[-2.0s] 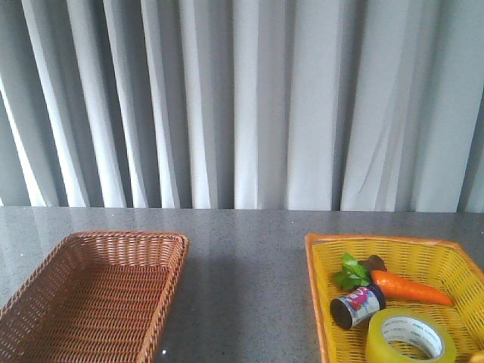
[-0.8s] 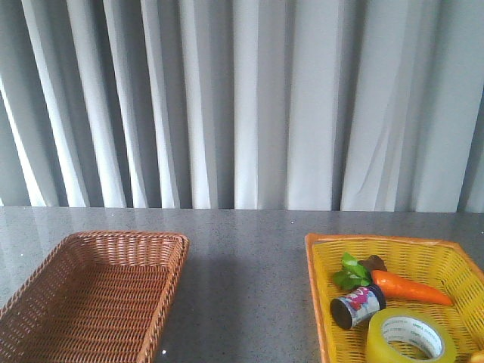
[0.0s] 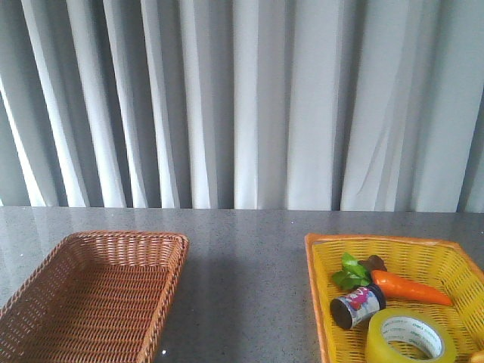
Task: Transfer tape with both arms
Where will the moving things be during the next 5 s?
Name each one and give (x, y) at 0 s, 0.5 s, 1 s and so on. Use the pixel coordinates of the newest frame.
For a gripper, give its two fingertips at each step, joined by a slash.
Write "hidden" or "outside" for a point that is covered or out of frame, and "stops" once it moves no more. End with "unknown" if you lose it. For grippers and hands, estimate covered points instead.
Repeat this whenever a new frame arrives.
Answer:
yellow tape roll: (411, 341) (411, 341) (411, 341) (411, 341) (411, 341) (411, 341) (411, 341) (411, 341) (411, 341) (409, 338) (411, 262)
robot's right gripper: outside outside outside outside outside (440, 256)/outside (416, 298)/(457, 300) (418, 336)/(458, 337) (424, 352)/(456, 352) (433, 351)/(446, 351) (435, 272)/(449, 271)

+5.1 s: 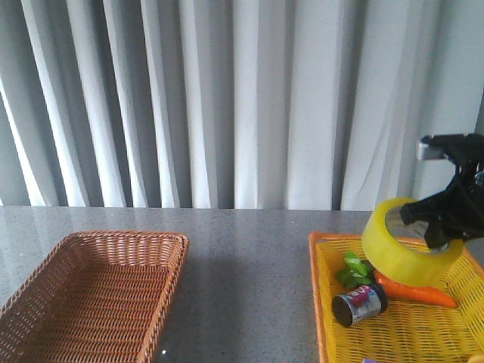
yellow tape roll: (412, 242) (311, 246) (255, 287) (248, 312) (243, 323) stops
robot's left gripper: outside outside outside outside outside outside outside outside outside outside/(25, 108) (182, 189)/(214, 193)
robot's right gripper: (432, 241)/(445, 241) (300, 244)/(311, 240) (270, 285)/(280, 281) (265, 299)/(275, 294) (254, 304)/(269, 295) (262, 274)/(278, 265) (369, 140)/(392, 136) outside outside outside outside

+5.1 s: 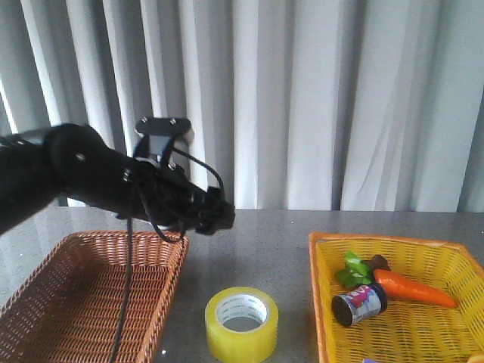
yellow tape roll: (242, 325) (242, 325) (242, 325) (242, 325) (242, 325) (243, 326) (243, 328) (254, 252) (207, 257) (161, 262) (115, 268)
robot's left gripper: (197, 211)/(228, 217) (209, 277)/(240, 283) (208, 294)/(238, 298) (205, 306)/(235, 310) (207, 320)/(237, 325) (211, 321)/(232, 324) (218, 321)/(230, 322) (224, 242)/(236, 243) (138, 157)/(153, 157) (66, 184)/(80, 185) (86, 260)/(99, 260)

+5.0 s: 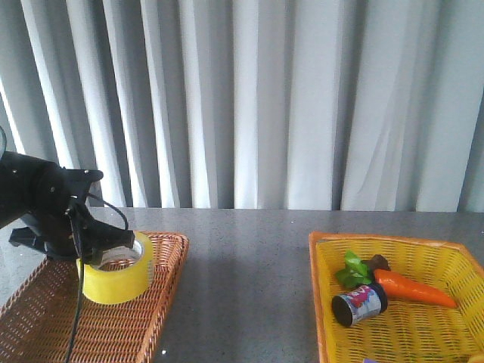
yellow tape roll: (115, 268) (105, 280) (104, 289) (104, 299) (103, 304) stops
robot's left gripper: (87, 259)/(100, 259) (75, 275)/(87, 274) (74, 293)/(87, 292) (75, 293)/(88, 293) (63, 295)/(96, 295) (49, 153)/(76, 153) outside outside outside outside outside

